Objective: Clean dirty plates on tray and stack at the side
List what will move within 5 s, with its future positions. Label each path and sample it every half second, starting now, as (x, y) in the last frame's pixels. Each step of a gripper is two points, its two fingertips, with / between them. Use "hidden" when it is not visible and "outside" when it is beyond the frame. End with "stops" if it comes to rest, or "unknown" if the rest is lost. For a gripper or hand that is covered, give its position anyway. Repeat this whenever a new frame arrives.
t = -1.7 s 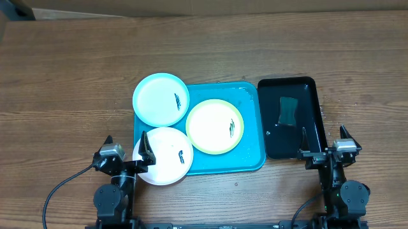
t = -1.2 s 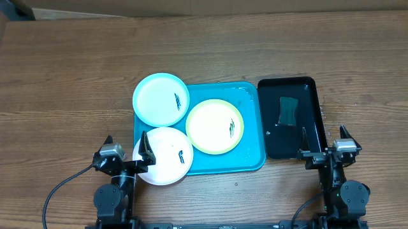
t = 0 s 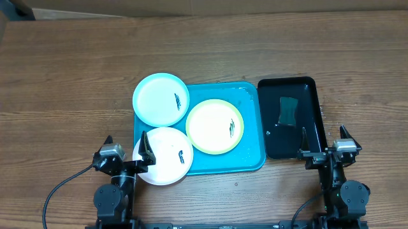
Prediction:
robot's left gripper: (112, 136)/(143, 132) (112, 136)/(143, 132) (112, 136)/(143, 132) (117, 136)/(148, 133) (116, 135)/(149, 133) (127, 109)/(159, 102) (155, 116)/(184, 110) (150, 116)/(181, 111) stops
robot's right gripper: (303, 130)/(340, 127) (303, 130)/(340, 127) (303, 130)/(340, 127) (297, 130)/(329, 127) (306, 119)/(342, 115) (294, 94)/(326, 97) (290, 101)/(310, 106) (284, 104)/(309, 109) (280, 102)/(307, 107) (278, 112)/(302, 117) (278, 107)/(302, 112)

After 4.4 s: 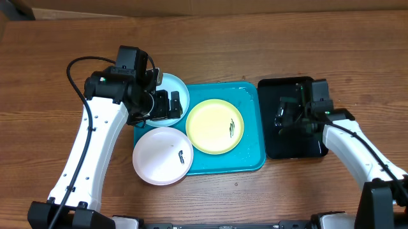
robot's left gripper: (150, 116)/(181, 111) (150, 116)/(181, 111) (150, 116)/(181, 111) (174, 110)/(190, 108) (182, 120)/(195, 119) (184, 129)/(192, 127) (185, 129)/(191, 128) (187, 127)/(189, 127) stops

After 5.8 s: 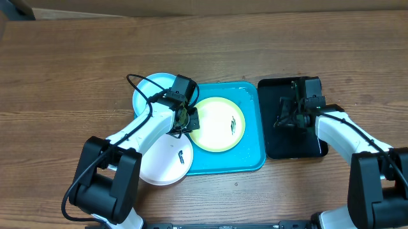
green sponge: (288, 111) hidden hidden hidden (296, 105) (297, 113) (296, 112) (288, 111) (274, 90) hidden hidden
robot's right gripper: (281, 111)/(296, 113) (282, 112)/(297, 114) (293, 110)/(293, 110) (295, 106)/(296, 106) (295, 108)/(296, 108) (298, 117)/(298, 117) (297, 114)/(297, 114) (291, 116)/(291, 116) (265, 90)/(265, 90) (236, 110)/(236, 110) (238, 108)/(238, 108)

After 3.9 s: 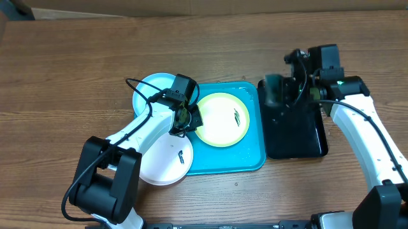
green sponge: (274, 90) hidden hidden hidden hidden (234, 112) (236, 105) (266, 104) (291, 114) (294, 119) (294, 119)
robot's right gripper: (272, 90)/(272, 90) (237, 109)/(238, 108) (237, 108)/(237, 108) (239, 111)/(239, 111) (241, 112)/(241, 112) (236, 119)/(237, 119) (216, 130)/(216, 129) (267, 106)/(267, 106) (292, 118)/(296, 118) (284, 95)/(309, 97) (326, 87)/(353, 99)

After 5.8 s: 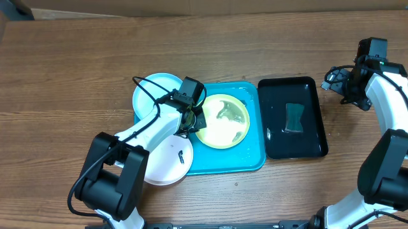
yellow plate: (222, 122) (235, 106) (247, 90) (278, 99) (290, 103) (292, 102) (292, 113) (273, 108) (183, 89) (102, 86) (97, 104)
robot's left gripper: (194, 126)/(194, 126) (192, 108)/(192, 108) (217, 89)/(217, 89) (250, 92)/(250, 92) (270, 97)/(270, 97) (274, 96)/(274, 96) (274, 100)/(274, 100) (261, 105)/(261, 106) (155, 76)/(155, 76) (65, 113)/(65, 113) (75, 128)/(83, 115)

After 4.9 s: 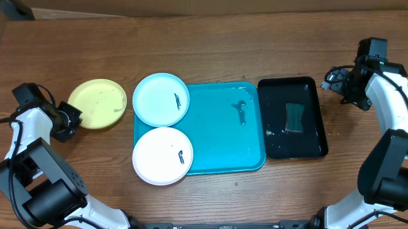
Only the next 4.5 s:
light blue plate: (161, 100) (161, 100) (161, 100) (161, 100) (161, 100) (164, 98) (180, 97) (201, 106) (205, 110) (202, 109)
robot's left gripper: (78, 124)/(80, 121) (95, 121)/(104, 106) (127, 106)/(140, 99) (129, 104)/(135, 101) (131, 106)/(135, 104) (135, 109)/(135, 108) (156, 105)/(156, 105) (182, 114)/(182, 114) (174, 114)/(174, 114) (175, 113)/(175, 112)

